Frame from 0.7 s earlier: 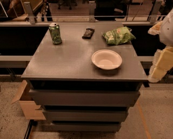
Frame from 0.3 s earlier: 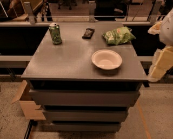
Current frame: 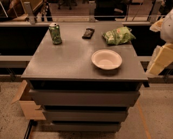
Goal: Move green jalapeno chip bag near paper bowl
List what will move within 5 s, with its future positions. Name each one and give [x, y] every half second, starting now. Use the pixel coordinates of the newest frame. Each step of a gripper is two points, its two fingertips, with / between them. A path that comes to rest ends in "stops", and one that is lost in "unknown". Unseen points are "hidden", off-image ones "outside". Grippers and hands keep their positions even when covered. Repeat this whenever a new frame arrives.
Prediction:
robot gripper: [149, 75]/[151, 28] [145, 65]/[151, 24] [139, 56]/[148, 23] [136, 53]/[145, 23] [135, 50]/[147, 23] [136, 47]/[150, 22] [135, 45]/[151, 22] [133, 44]/[150, 22] [131, 43]/[149, 23] [129, 42]/[147, 24] [126, 41]/[143, 24]

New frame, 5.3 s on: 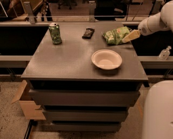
green jalapeno chip bag: [119, 36] [117, 35] [116, 34] [115, 34] [116, 35] [115, 39] [115, 43] [113, 46] [112, 46] [112, 48] [111, 48]
white paper bowl: [107, 60] [107, 60] [107, 60] [107, 60] [107, 60] [106, 61] [104, 62] [102, 63] [101, 63] stops
robot gripper: [124, 41]/[140, 25] [124, 38]/[135, 27] [124, 35]/[129, 29] [124, 31]/[126, 27] [125, 28]/[127, 25] [124, 32]/[126, 29] [123, 36]/[124, 33] [122, 39]/[124, 36] [121, 39]/[123, 36] [117, 43]/[124, 34] [114, 49]/[131, 29]

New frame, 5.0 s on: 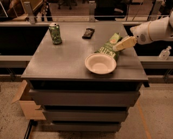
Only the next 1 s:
robot gripper: [114, 49]/[131, 29] [117, 49]/[136, 28] [124, 47]/[146, 27]

